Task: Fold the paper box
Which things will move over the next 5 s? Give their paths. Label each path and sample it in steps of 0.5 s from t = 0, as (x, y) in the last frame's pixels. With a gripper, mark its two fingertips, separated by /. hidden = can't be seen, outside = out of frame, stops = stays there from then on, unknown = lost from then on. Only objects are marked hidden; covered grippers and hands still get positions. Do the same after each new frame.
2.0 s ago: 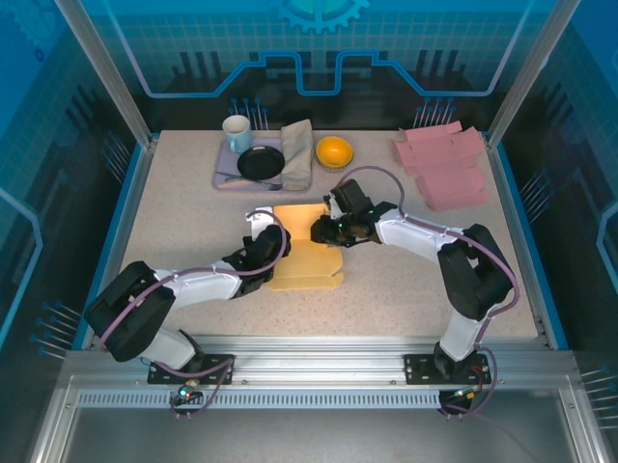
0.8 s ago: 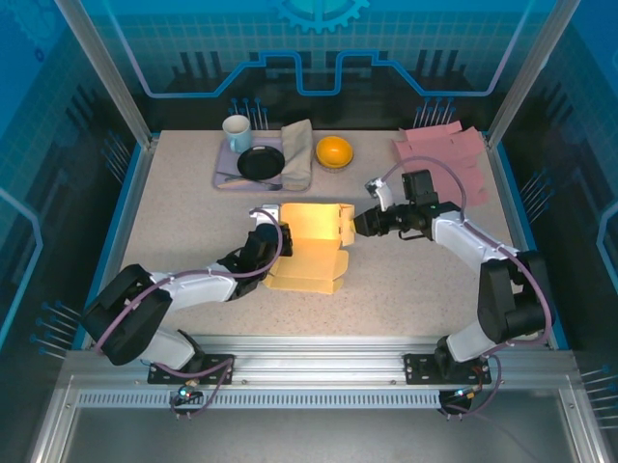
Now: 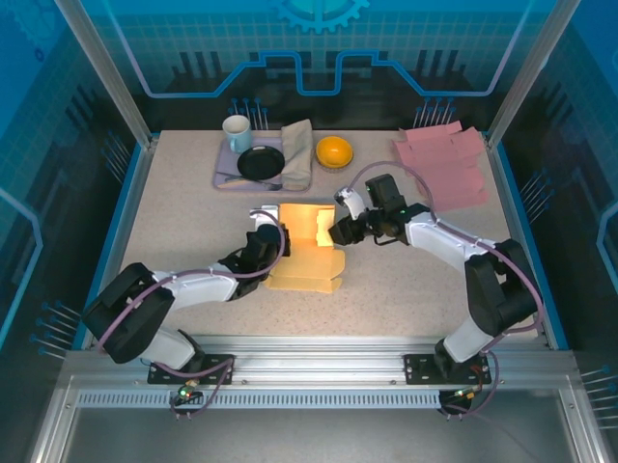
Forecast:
yellow paper box: (305, 248) (318, 250) (321, 253) (324, 254) (326, 254) (331, 258) (335, 264) (333, 262) (333, 264) (334, 263) (337, 258)
robot's left gripper: (277, 225)/(278, 225) (285, 226)/(286, 227) (289, 230)/(290, 230) (291, 231)/(292, 231) (289, 233)/(290, 234) (281, 233)/(294, 233) (257, 210)/(274, 208) (292, 217)/(311, 218) (300, 227)/(319, 230) stops
robot's right gripper: (329, 234)/(337, 228) (336, 234)/(345, 230) (344, 237)/(353, 233) (340, 233)/(348, 230) (344, 230)/(347, 229) (350, 228)/(351, 227) (348, 230)/(349, 229) (341, 224)/(342, 223) (339, 230)/(341, 229) (342, 231)/(347, 228) (348, 228)/(349, 227)

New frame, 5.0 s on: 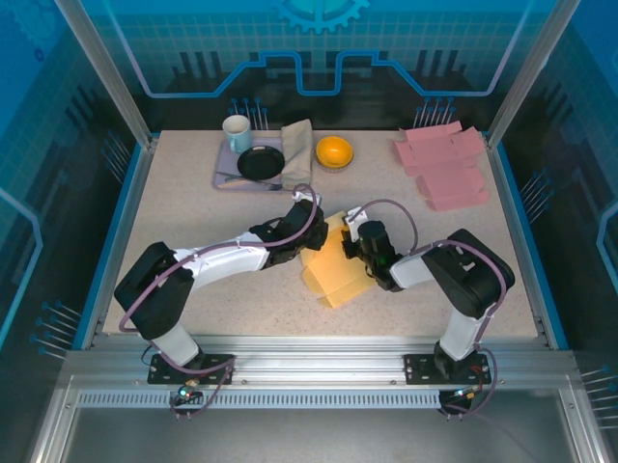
yellow paper box: (337, 258) (338, 258) (338, 258) (338, 258) (338, 258) (338, 258) (333, 256) (328, 254) (323, 252) (323, 253) (319, 251)
robot's left gripper: (305, 225)/(320, 229) (305, 224)/(320, 227) (305, 224)/(320, 227) (306, 225)/(321, 228) (305, 224)/(322, 228) (279, 241)/(299, 247) (294, 248)/(312, 257) (296, 239)/(306, 244) (295, 228)/(297, 228) stops
robot's right gripper: (348, 228)/(349, 227) (347, 234)/(357, 229) (358, 213)/(371, 211) (343, 213)/(355, 211) (342, 215)/(350, 214) stops

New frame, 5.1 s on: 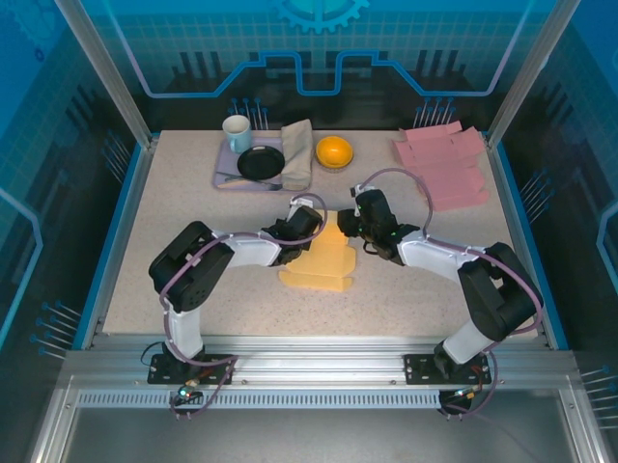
robot's left gripper: (292, 225)/(296, 226) (286, 228)/(297, 231) (282, 218)/(303, 223) (269, 217)/(290, 219) (257, 220)/(278, 221) (242, 257)/(263, 254) (236, 270)/(257, 266) (238, 269)/(259, 265) stops
robot's right gripper: (342, 216)/(351, 216) (340, 217)/(349, 216) (339, 216)/(348, 215) (335, 218)/(348, 217) (333, 210)/(346, 203) (310, 227)/(316, 212) (297, 221)/(302, 207) (290, 223)/(296, 211) (289, 221)/(296, 209) (319, 202)/(329, 191) (339, 216)/(349, 206)

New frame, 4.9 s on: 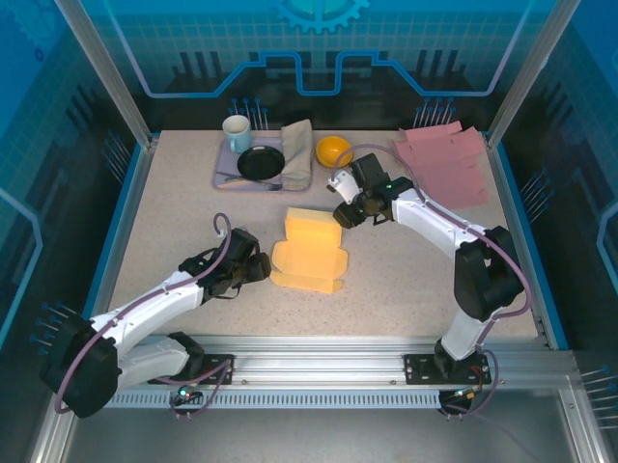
yellow paper box: (311, 251) (311, 250) (312, 248) (312, 247) (307, 235) (302, 234) (305, 258) (303, 257) (306, 257) (311, 251) (317, 245)
robot's left gripper: (243, 268)/(263, 264) (245, 272)/(265, 267) (260, 280)/(278, 273) (281, 275)/(284, 274) (275, 241)/(275, 241) (265, 229)/(266, 229) (270, 244)/(270, 244) (269, 244)/(269, 244) (272, 244)/(272, 245) (276, 243)/(276, 243) (242, 233)/(261, 241)
robot's right gripper: (340, 216)/(350, 207) (339, 220)/(349, 211) (342, 216)/(353, 209) (342, 216)/(353, 209) (355, 200)/(367, 195) (325, 202)/(329, 185) (300, 229)/(296, 213) (299, 232)/(295, 218) (299, 233)/(296, 221) (301, 231)/(301, 229) (320, 221)/(320, 220)

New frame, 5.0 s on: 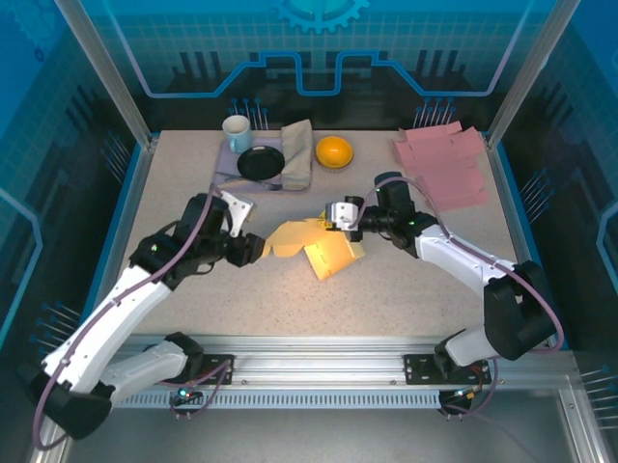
yellow paper box: (317, 245) (315, 248) (317, 255) (314, 254) (306, 259) (301, 263) (301, 264) (302, 263) (305, 264) (302, 265) (298, 252)
robot's left gripper: (242, 233)/(261, 242) (256, 234)/(277, 253) (282, 252)/(282, 252) (283, 247)/(283, 248) (276, 250)/(276, 250) (275, 250)/(275, 251) (276, 251)/(276, 251) (279, 252)/(279, 252) (282, 252)/(282, 252) (230, 211)/(252, 218) (242, 229)/(265, 223)
robot's right gripper: (320, 220)/(320, 220) (324, 225)/(324, 224) (325, 229)/(325, 228) (327, 229)/(327, 218) (336, 225)/(334, 212) (318, 247)/(315, 234) (316, 245)/(315, 241) (316, 246)/(314, 239) (315, 245)/(314, 243) (318, 246)/(317, 245) (316, 239)/(316, 238)

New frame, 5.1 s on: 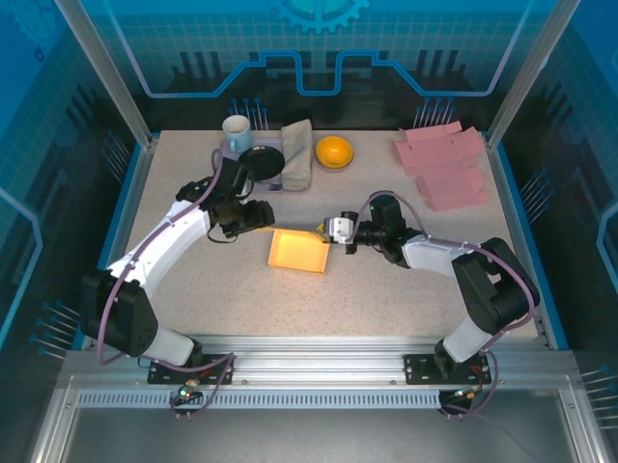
yellow paper box: (297, 249) (296, 246) (296, 247) (296, 254) (293, 263) (291, 265) (290, 266) (291, 266) (296, 258) stops
robot's left gripper: (245, 228)/(268, 221) (255, 224)/(275, 216) (266, 224)/(282, 214) (270, 240)/(283, 234) (263, 254)/(276, 249) (255, 266)/(274, 260) (252, 270)/(272, 263) (253, 270)/(271, 264) (262, 257)/(280, 251) (260, 259)/(290, 243) (265, 266)/(293, 247)
robot's right gripper: (317, 234)/(317, 233) (317, 231)/(317, 230) (318, 228)/(318, 227) (318, 243)/(318, 237) (324, 251)/(322, 242) (325, 242)/(326, 231) (314, 235)/(324, 226) (305, 259)/(317, 252) (318, 251)/(331, 247) stops

